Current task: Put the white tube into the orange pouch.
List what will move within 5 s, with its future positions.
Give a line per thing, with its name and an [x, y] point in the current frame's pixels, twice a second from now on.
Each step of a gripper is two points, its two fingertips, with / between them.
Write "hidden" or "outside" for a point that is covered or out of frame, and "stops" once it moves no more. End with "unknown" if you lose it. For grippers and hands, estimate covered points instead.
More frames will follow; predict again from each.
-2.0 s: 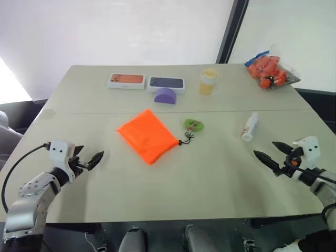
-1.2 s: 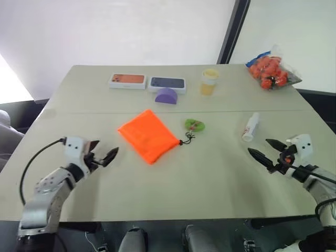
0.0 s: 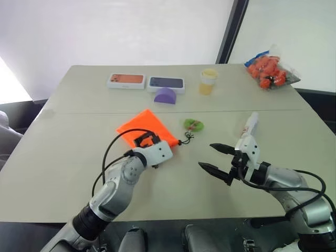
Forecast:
orange drawstring pouch: [148, 137] [146, 133] [148, 133] [150, 133] [148, 137] [148, 141] [150, 144] stops
green plush keychain: [194, 125] [194, 125] [194, 127] [190, 129] [186, 134] stops
left gripper: [151, 134]/[163, 153] [140, 137]/[153, 149] [142, 137]/[153, 145] [155, 142]/[158, 143] [150, 147]/[152, 148] [148, 148]/[151, 150] [146, 148]/[152, 152] [160, 157]/[163, 167] [157, 153]/[161, 163] [153, 147]/[157, 155] [150, 144]/[154, 152]
right gripper: [198, 163]/[209, 145] [196, 163]/[207, 145] [207, 141]/[225, 130] [216, 143]/[234, 135] [204, 149]/[223, 140] [199, 149]/[217, 140] [197, 146]/[215, 136] [195, 148]/[213, 138] [193, 149]/[211, 139] [191, 150]/[209, 139] [190, 149]/[208, 138]

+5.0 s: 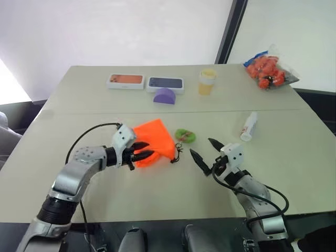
white tube: [250, 127] [249, 126] [249, 125] [248, 124] [246, 124] [245, 123] [245, 122] [203, 153] [179, 159] [180, 162] [178, 155]
left gripper: [150, 144]/[154, 152] [155, 147]/[156, 149] [158, 145]/[160, 147] [162, 143]/[164, 144] [163, 143]/[164, 144] [163, 142]/[165, 143] [163, 143]/[164, 144] [163, 143]/[164, 144] [163, 140]/[164, 142] [165, 139]/[166, 141] [172, 145]/[173, 146]
right gripper: [190, 149]/[208, 138] [205, 143]/[221, 135] [223, 137]/[238, 132] [242, 131]/[255, 130] [241, 131]/[253, 130] [239, 131]/[250, 130] [241, 130]/[251, 128] [207, 166]/[217, 159] [186, 172]/[195, 163] [185, 174]/[194, 165] [183, 166]/[191, 158]

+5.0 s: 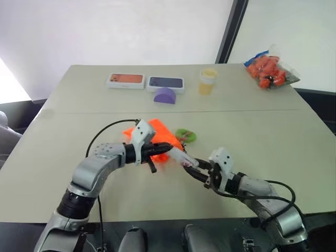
green plush keychain: [185, 135] [185, 135] [185, 135] [185, 135] [186, 135] [197, 131] [207, 112] [203, 102] [202, 107] stops
left gripper: [172, 145]/[173, 146] [176, 150]/[177, 152] [173, 153]/[174, 154] [160, 153]/[165, 163] [144, 137]/[150, 145] [143, 135]/[151, 143] [151, 126]/[161, 136] [171, 125]/[183, 140] [182, 128]/[191, 145] [189, 134]/[194, 143] [191, 138]/[193, 141]
right gripper: [183, 166]/[191, 158] [174, 153]/[181, 146] [172, 160]/[186, 142] [193, 143]/[209, 133] [188, 137]/[200, 132] [201, 133]/[204, 131] [212, 114]/[214, 112] [209, 103]/[212, 102] [207, 109]/[209, 107] stops

